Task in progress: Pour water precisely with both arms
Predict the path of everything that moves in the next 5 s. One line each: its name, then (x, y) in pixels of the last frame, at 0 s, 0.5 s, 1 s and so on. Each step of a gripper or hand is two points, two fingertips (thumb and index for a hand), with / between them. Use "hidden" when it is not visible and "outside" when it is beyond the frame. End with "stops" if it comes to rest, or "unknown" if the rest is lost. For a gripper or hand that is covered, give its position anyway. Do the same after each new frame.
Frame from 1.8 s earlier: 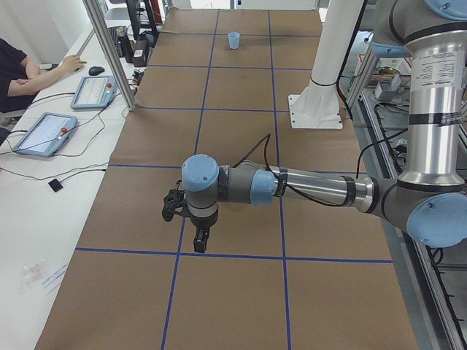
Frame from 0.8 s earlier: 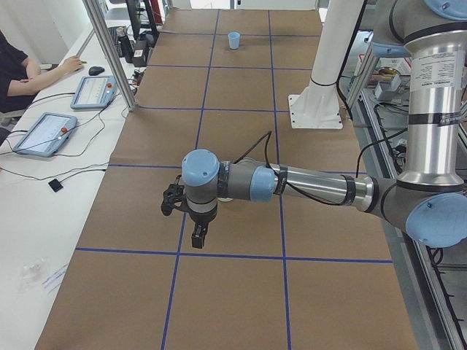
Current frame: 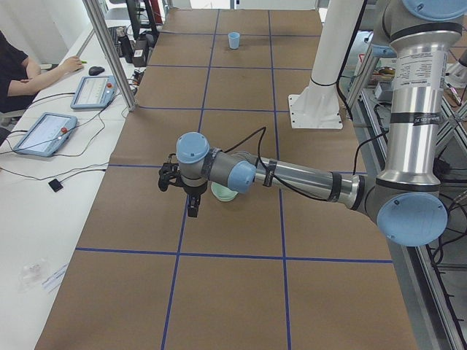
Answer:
pale green bowl: (225, 190) (225, 190) (225, 190) (225, 190) (225, 190) (215, 169) (204, 147) (199, 123) (212, 96) (219, 100) (221, 103)
robot's left gripper: (194, 213)/(198, 191) (205, 203)/(205, 182) (217, 203)/(217, 184) (225, 204)/(225, 186) (226, 206)/(226, 194) (226, 199)/(226, 198) (217, 174)/(217, 173) (202, 125)/(202, 124) (218, 102)/(217, 101) (225, 107)/(225, 106) (226, 111)/(226, 110)

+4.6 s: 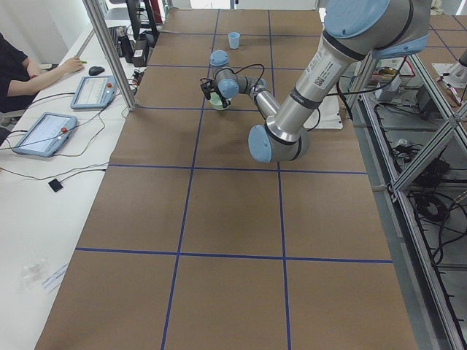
robot's left gripper: (225, 108)/(225, 107) (227, 111)/(227, 111) (230, 113)/(226, 105) (219, 98)/(213, 85) (213, 92)/(206, 78) (209, 100)/(201, 86) (209, 107)/(200, 93) (209, 107)/(200, 94) stops
robot's right gripper: (238, 4)/outside (238, 4)/outside (238, 4)/outside (234, 4)/outside (235, 4)/outside (238, 4)/outside (241, 14)/(246, 7) (241, 17)/(245, 11) (241, 29)/(245, 23) (241, 35)/(246, 27) (242, 38)/(246, 31)

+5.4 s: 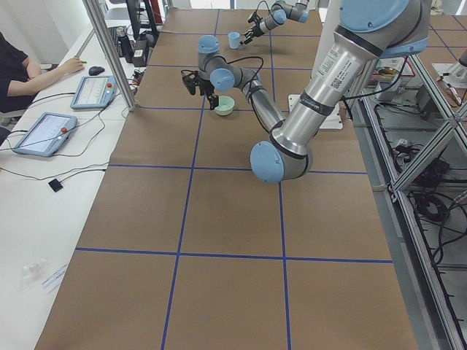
robot's right gripper: (241, 43)/(245, 36) (240, 45)/(244, 37) (239, 46)/(243, 38) (238, 45)/(242, 37) (235, 46)/(239, 38) (234, 45)/(238, 36) (234, 45)/(238, 36) (232, 46)/(236, 38) (232, 45)/(236, 37) stops

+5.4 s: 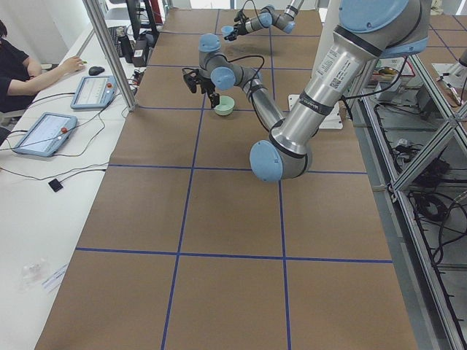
light blue cup: (228, 33) (225, 35) (222, 38) (218, 40) (219, 54) (221, 67) (223, 76) (225, 81) (227, 85) (229, 87) (231, 90)
hand on the left: (77, 58)/(84, 63) (55, 60)/(61, 65) (32, 62)/(39, 67) (10, 63)/(17, 69) outside outside outside outside outside outside outside
robot's left gripper: (213, 108)/(204, 94) (212, 108)/(204, 94) (211, 108)/(203, 94) (207, 108)/(201, 93) (201, 118)/(197, 103) (203, 145)/(204, 130) (205, 149)/(206, 134) stops
robot's right gripper: (225, 38)/(228, 32) (219, 35)/(219, 27) (207, 40)/(206, 32) (214, 54)/(209, 50) (219, 66)/(212, 62) (225, 76)/(217, 72) (231, 85)/(222, 81) (235, 90)/(226, 85) (239, 92)/(230, 87) (242, 93)/(233, 87) (242, 94)/(232, 88)

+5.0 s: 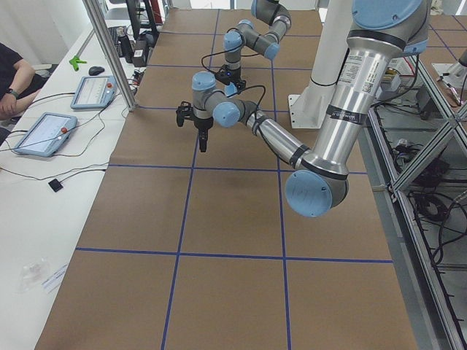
light blue cup: (231, 90) (230, 91) (229, 88) (226, 81) (223, 73) (214, 52) (206, 32) (215, 27) (224, 22) (233, 34) (236, 39)
robot's right gripper: (242, 94)/(232, 88) (242, 94)/(232, 89) (241, 95)/(231, 89) (241, 91)/(232, 86) (233, 81)/(225, 74) (214, 53)/(211, 46) (204, 37)/(207, 32) (211, 22)/(216, 19) (222, 23)/(226, 21) (230, 37)/(234, 34) (236, 45)/(238, 40)

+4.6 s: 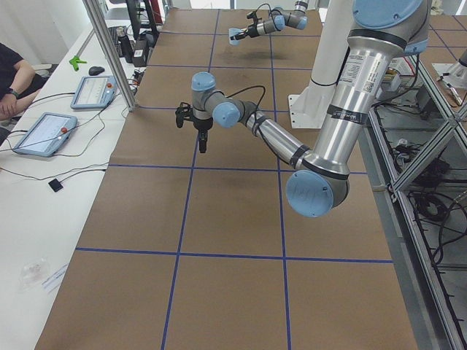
light blue cup: (234, 36) (237, 39) (239, 42) (241, 45) stops
robot's left gripper: (203, 153)/(203, 137) (203, 153)/(203, 138) (203, 153)/(203, 138) (202, 154)/(203, 138) (203, 154)/(203, 138) (202, 154)/(203, 138) (202, 153)/(203, 138) (202, 153)/(203, 137) (203, 152)/(203, 137) (202, 150)/(203, 134) (210, 131)/(209, 115)
robot's right gripper: (232, 39)/(235, 35) (236, 45)/(239, 41) (238, 48)/(240, 42) (239, 49)/(240, 43) (239, 49)/(240, 43) (239, 50)/(241, 42) (240, 49)/(242, 41) (241, 49)/(243, 40) (244, 47)/(245, 39) (246, 42)/(247, 34) (243, 36)/(244, 27)

